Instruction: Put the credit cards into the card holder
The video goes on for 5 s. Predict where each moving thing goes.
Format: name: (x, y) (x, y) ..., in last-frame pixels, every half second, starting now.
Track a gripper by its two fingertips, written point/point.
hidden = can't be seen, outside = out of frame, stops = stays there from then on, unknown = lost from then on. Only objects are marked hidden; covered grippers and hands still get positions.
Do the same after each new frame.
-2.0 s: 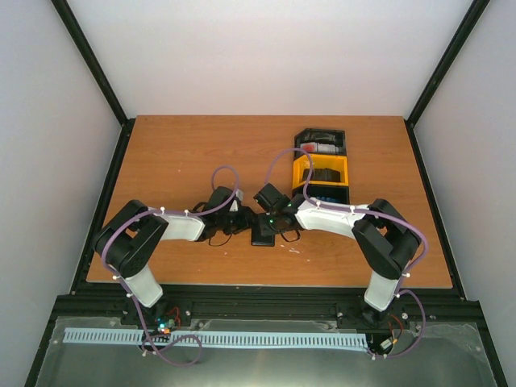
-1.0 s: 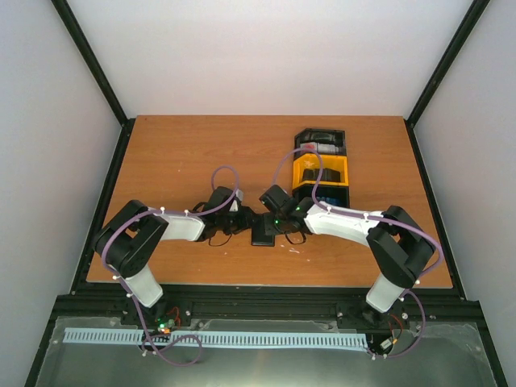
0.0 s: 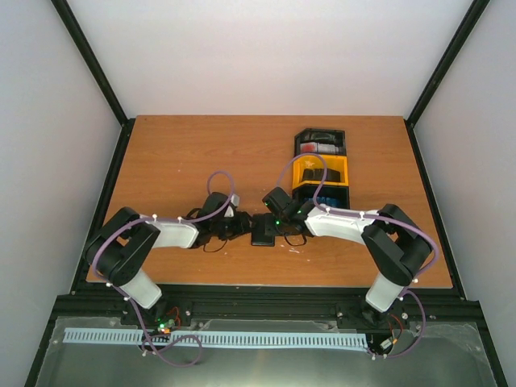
robot's left gripper: (247, 230)/(257, 226) (250, 233)/(257, 230) (250, 233)/(256, 230) (251, 233)/(256, 230) (253, 232)/(258, 230) (255, 231)/(262, 228) stops
robot's right gripper: (268, 226)/(272, 226) (267, 225)/(271, 225) (264, 224)/(268, 225) (262, 225)/(265, 225) (266, 223)/(271, 224) (275, 225)/(284, 226) (273, 228)/(282, 229) (274, 223)/(285, 225) (270, 220)/(277, 221) (268, 222)/(274, 222) (278, 225)/(285, 226)

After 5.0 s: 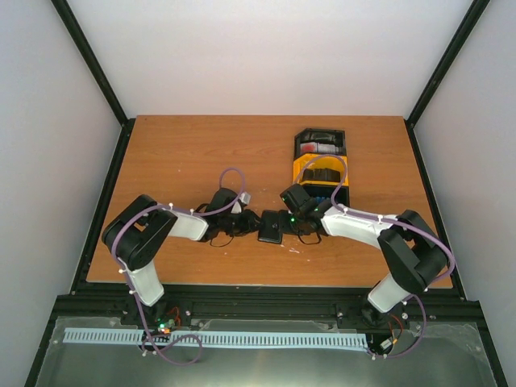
robot's right gripper: (278, 225)/(285, 226) (276, 225)/(281, 226) (271, 217)/(281, 217) (272, 224)/(281, 223) (276, 222)/(280, 222) (276, 222)/(276, 222) (271, 222)/(283, 221) (275, 223)/(280, 223) (277, 222)/(278, 222) (273, 223)/(278, 223) (270, 224)/(278, 223)

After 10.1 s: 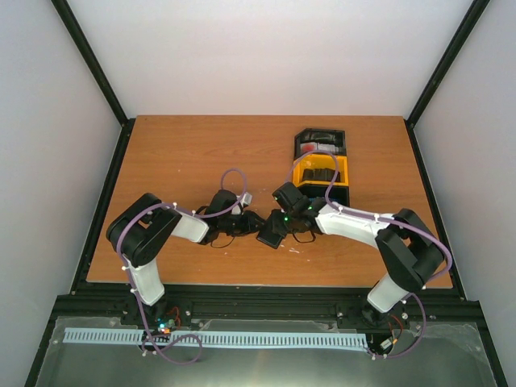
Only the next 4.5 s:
robot's left gripper: (260, 230)/(265, 229) (260, 230)/(265, 229) (260, 230)/(265, 229) (260, 230)/(265, 229) (260, 230)/(265, 229) (261, 230)/(265, 228) (261, 230)/(265, 229) (261, 230)/(265, 229) (261, 230)/(265, 229) (233, 223)/(248, 219)
robot's right gripper: (274, 224)/(278, 224) (275, 225)/(278, 225) (275, 228)/(279, 228) (275, 228)/(278, 228) (277, 227)/(280, 227) (277, 229)/(280, 229) (274, 229)/(277, 229) (274, 229)/(276, 229) (273, 229)/(275, 229) (287, 200)/(301, 201)

